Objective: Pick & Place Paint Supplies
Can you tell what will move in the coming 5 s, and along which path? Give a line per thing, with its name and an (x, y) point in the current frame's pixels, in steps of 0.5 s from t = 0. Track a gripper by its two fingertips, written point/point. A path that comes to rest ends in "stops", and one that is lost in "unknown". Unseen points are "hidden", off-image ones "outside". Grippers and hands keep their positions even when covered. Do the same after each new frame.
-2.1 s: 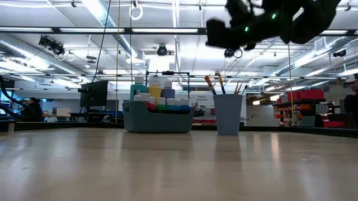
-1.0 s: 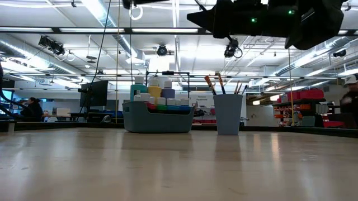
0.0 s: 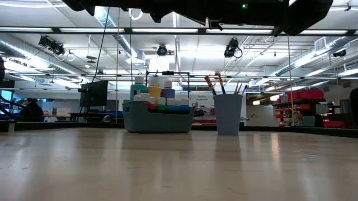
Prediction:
thin black paintbrush: (195, 6) (194, 7) (192, 14) (187, 16) (185, 18) (186, 18) (198, 31) (213, 47) (225, 65) (222, 88) (225, 106)
robot's left gripper: outside outside (191, 5)/(191, 5) (187, 6)/(188, 5) (184, 8)/(184, 7) (185, 7)/(185, 6) (181, 3)/(182, 0) outside outside outside outside
robot's right gripper: (172, 8)/(173, 9) (172, 9)/(172, 10) (182, 7)/(184, 9) (184, 15)/(188, 16) (181, 14)/(183, 15) (180, 20)/(180, 21) (184, 29)/(185, 29) (212, 30)/(213, 30) (216, 64)/(217, 64) (213, 81)/(216, 81) (211, 74)/(215, 74)

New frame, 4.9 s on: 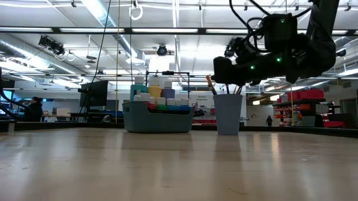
robot's left gripper: outside outside (110, 4)/(110, 3) (92, 25)/(92, 23) (87, 32)/(86, 30) (90, 36)/(89, 35) stops
robot's right gripper: (212, 79)/(216, 79) (216, 33)/(218, 34) (242, 5)/(241, 7) (260, 6)/(261, 8) (267, 5)/(266, 7) (293, 7)/(289, 9) (303, 20)/(298, 22) (301, 37)/(297, 39) (286, 63)/(283, 64) (277, 74)/(276, 74) (277, 74)/(276, 74)

